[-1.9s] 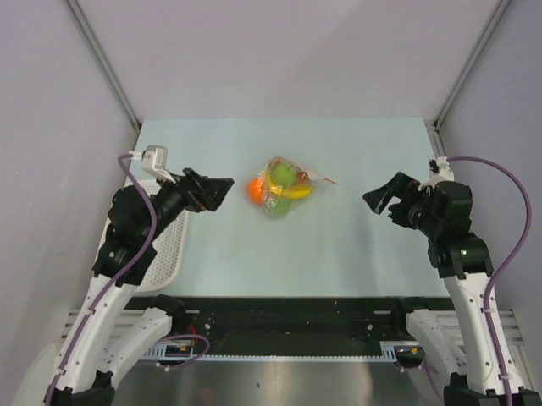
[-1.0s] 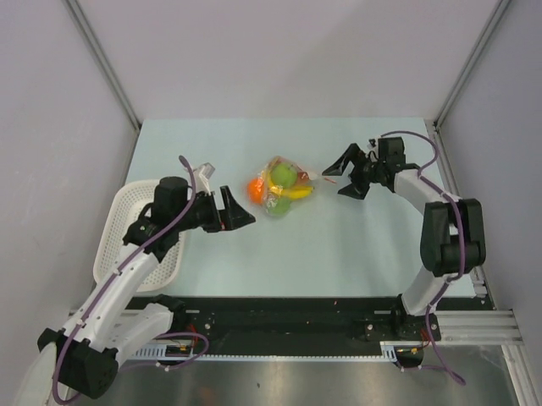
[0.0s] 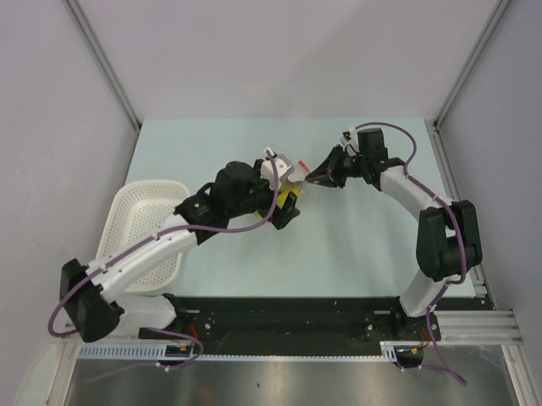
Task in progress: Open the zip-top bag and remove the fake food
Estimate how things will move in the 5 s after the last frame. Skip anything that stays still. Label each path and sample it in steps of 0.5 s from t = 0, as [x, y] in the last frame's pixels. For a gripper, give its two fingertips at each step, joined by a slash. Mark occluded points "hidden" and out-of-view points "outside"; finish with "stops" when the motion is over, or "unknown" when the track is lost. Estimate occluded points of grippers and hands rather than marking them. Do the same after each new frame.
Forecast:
clear zip-top bag with red zipper: [278, 186] [276, 191] [279, 195] [283, 200] [293, 205] [299, 203] [302, 203] [302, 203] [300, 203] [292, 205] [284, 184]
toy watermelon slice: hidden hidden [295, 189] [296, 199] [306, 210] [309, 209] [310, 210] [310, 211] [307, 211] [297, 213] [290, 195]
green toy apple: hidden hidden hidden hidden [288, 201] [286, 201] [281, 201] [279, 201] [277, 200] [275, 197] [263, 184]
toy orange: hidden hidden [259, 195] [269, 199] [281, 219] hidden hidden hidden hidden hidden hidden
yellow toy bananas: [283, 195] [278, 205] [282, 201] [279, 206] [287, 214] [285, 213] [284, 214] [284, 215] [281, 214] [272, 211] [267, 200]
oblong green toy fruit: [268, 209] [266, 211] [258, 211] [253, 206] [261, 211] [268, 207] [271, 205] [272, 206] hidden hidden hidden
robot's left gripper: [279, 189]/[299, 211] [287, 184]/[296, 192] [287, 185]/[287, 185] [286, 186]/[286, 186] [290, 187]/[290, 187] [287, 180]/[295, 187] [293, 178]/[293, 178] [293, 179]/[293, 179] [292, 178]/[292, 178] [286, 175]/[286, 175] [264, 153]/[264, 153]
robot's right gripper: [307, 179]/[308, 180] [292, 176]/[293, 178] [301, 160]/[313, 174] [309, 186]/[324, 172] [295, 197]/[302, 185] [302, 186]/[302, 186] [298, 192]/[300, 186] [290, 174]/[295, 165] [289, 169]/[289, 169] [294, 180]/[294, 180] [306, 195]/[306, 195]

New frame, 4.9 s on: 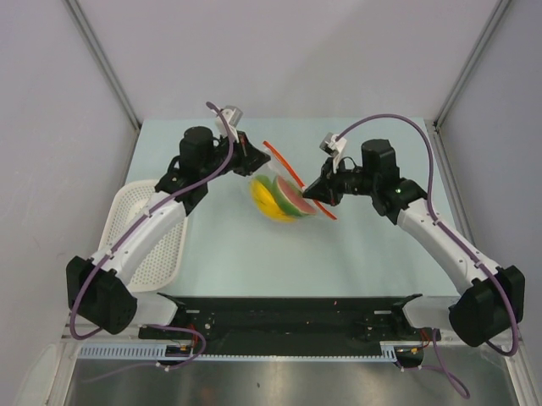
clear zip-top bag with red zipper: [286, 186] [267, 166] [274, 168] [272, 176] [263, 177] [266, 178] [269, 184] [271, 188] stops
toy watermelon slice: [292, 197] [274, 173] [279, 176] [276, 182] [269, 182] [274, 184] [271, 192] [265, 198] stops
green toy apple: [264, 186] [249, 166] [263, 173] [261, 178] [251, 173] [254, 173] [268, 181] [275, 186] [270, 186] [270, 187] [274, 189]
yellow toy bananas: [269, 202] [248, 178] [256, 185] [253, 188] [244, 182] [247, 184] [257, 189] [264, 191] stops
robot's left gripper: [268, 155]/[268, 155] [250, 140]/[250, 140] [258, 141]/[258, 141] [260, 152]/[260, 152] [261, 158]/[261, 158] [262, 157]/[262, 157] [246, 154]/[254, 156] [263, 172]/[269, 172] [228, 176]/[251, 177] [246, 197]/[249, 197] [250, 188]/[250, 188]
robot's right gripper: [305, 193]/[305, 193] [312, 220]/[320, 212] [294, 163]/[305, 157] [278, 166]/[287, 158] [274, 161]/[281, 154] [273, 166]/[273, 166] [280, 160]/[280, 160] [271, 166]/[271, 166] [267, 167]/[267, 167] [264, 169]/[266, 169] [270, 193]/[280, 192]

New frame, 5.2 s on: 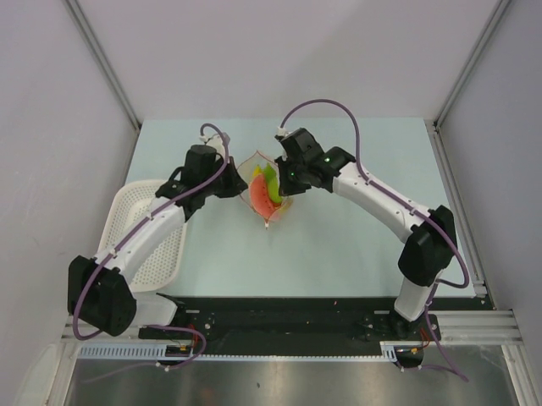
clear zip-top bag with red zipper: [267, 189] [270, 191] [271, 194] [272, 199] [272, 205] [273, 207] [276, 204] [278, 202] [280, 200] stops
toy watermelon slice: [262, 196] [266, 201] [265, 204] [262, 211] [259, 214] [257, 212] [260, 207] [249, 197] [198, 187] [160, 217] [154, 217]
green toy apple: [276, 190] [286, 196] [286, 197] [285, 199] [282, 201] [284, 202] [285, 201] [278, 188] stops
toy orange: [282, 205] [292, 209] [292, 209] [291, 209] [292, 208] [293, 209] [297, 208] stops
yellow toy bananas: [268, 190] [282, 210] [285, 213] [283, 216] [281, 218] [280, 218] [284, 215] [282, 214] [278, 210] stops
robot's left gripper: [246, 185]/[246, 185] [239, 163]/[249, 163] [254, 185]/[262, 183] [251, 203]/[269, 198] [243, 213]/[264, 207] [247, 214]/[267, 209] [255, 207]/[261, 206] [262, 196]/[266, 196] [188, 182]/[192, 180] [143, 219]/[145, 215] [152, 219]/[153, 214]
robot's right gripper: [281, 193]/[281, 193] [274, 180]/[274, 180] [271, 183]/[271, 183] [269, 185]/[269, 185] [269, 193]/[269, 193] [269, 196]/[269, 196] [274, 200]/[274, 200] [285, 199]/[285, 199] [286, 199]/[286, 199] [288, 195]/[288, 195] [284, 197]/[284, 197]

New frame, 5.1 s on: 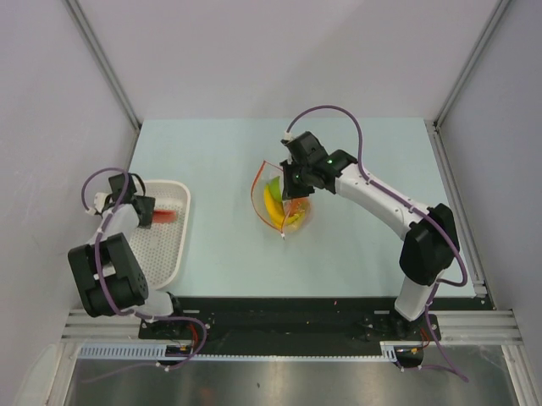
toy watermelon slice: [154, 217] [162, 208] stops
green toy apple: [279, 189] [279, 189] [281, 189] [282, 190] [284, 190] [285, 189] [286, 188] [286, 188] hidden [290, 180] [260, 174]
toy orange: [297, 206] [297, 206] [297, 206] [297, 207] [295, 207] [291, 208] [287, 209] [284, 209] [284, 208] [289, 207] [293, 206]
robot's left gripper: [149, 221]/[152, 207] [164, 205]/[173, 184] [265, 202]/[270, 200] [275, 188]/[283, 186] [271, 191]/[292, 186] [269, 192]/[289, 188] [271, 192]/[292, 188] [279, 190]/[302, 186] [281, 189]/[302, 187] [274, 186]/[295, 187] [259, 171]/[279, 174]
robot's right gripper: [284, 198]/[284, 198] [285, 197]/[285, 197] [286, 196]/[286, 196] [286, 195]/[286, 195] [292, 193]/[292, 193] [279, 190]/[279, 190] [287, 196]/[287, 196] [293, 194]/[293, 194] [296, 193]/[296, 193] [304, 189]/[304, 189] [311, 188]/[311, 188]

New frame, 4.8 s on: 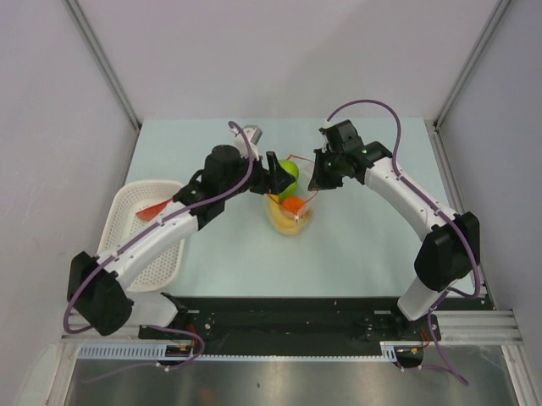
green toy apple: [287, 172] [200, 179] [162, 239] [168, 241] [170, 239] [170, 239] [170, 239] hidden hidden [170, 239] [170, 239]
robot's left gripper: [273, 174]/[293, 177] [187, 184]/[207, 172] [151, 250]/[166, 229] [158, 250]/[171, 229] [153, 234]/[169, 211] [249, 184]/[258, 179] [292, 188]/[296, 185] [289, 200]/[299, 195] [285, 207]/[305, 201] [287, 213]/[309, 208] [295, 208]/[305, 207]
robot's right gripper: [310, 188]/[310, 188] [311, 188]/[311, 188] [311, 188]/[311, 188] [309, 190]/[309, 190] [307, 190]/[307, 190] [300, 194]/[300, 194] [296, 194]/[296, 194] [301, 193]/[301, 193] [307, 196]/[307, 196] [311, 199]/[311, 199] [313, 197]/[313, 197]

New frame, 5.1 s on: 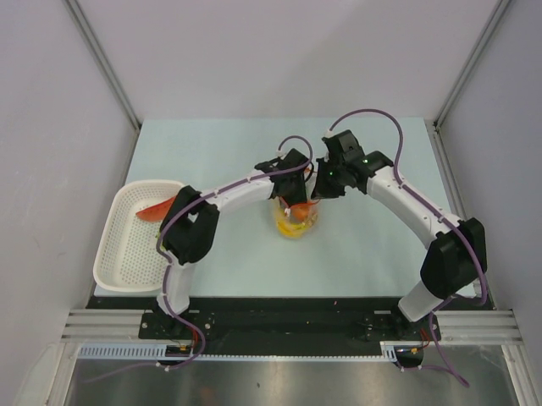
green toy apple: [170, 239] [170, 239] [170, 239] [170, 237] [170, 237] [172, 228] [172, 227] [172, 229] hidden [172, 230] [172, 230]
toy orange: [299, 211] [288, 193] [246, 170] [165, 203] [146, 242] [147, 231] [147, 235] hidden [140, 235] stops
robot's left gripper: [296, 207]/[305, 206] [288, 190]/[299, 189] [241, 169]/[252, 167] [141, 223]/[147, 212] [132, 251]/[136, 241] [136, 239]/[141, 227] [133, 243]/[144, 219] [232, 181]/[252, 174] [309, 180]/[317, 180] [308, 211]/[313, 213] [310, 215]/[319, 219]

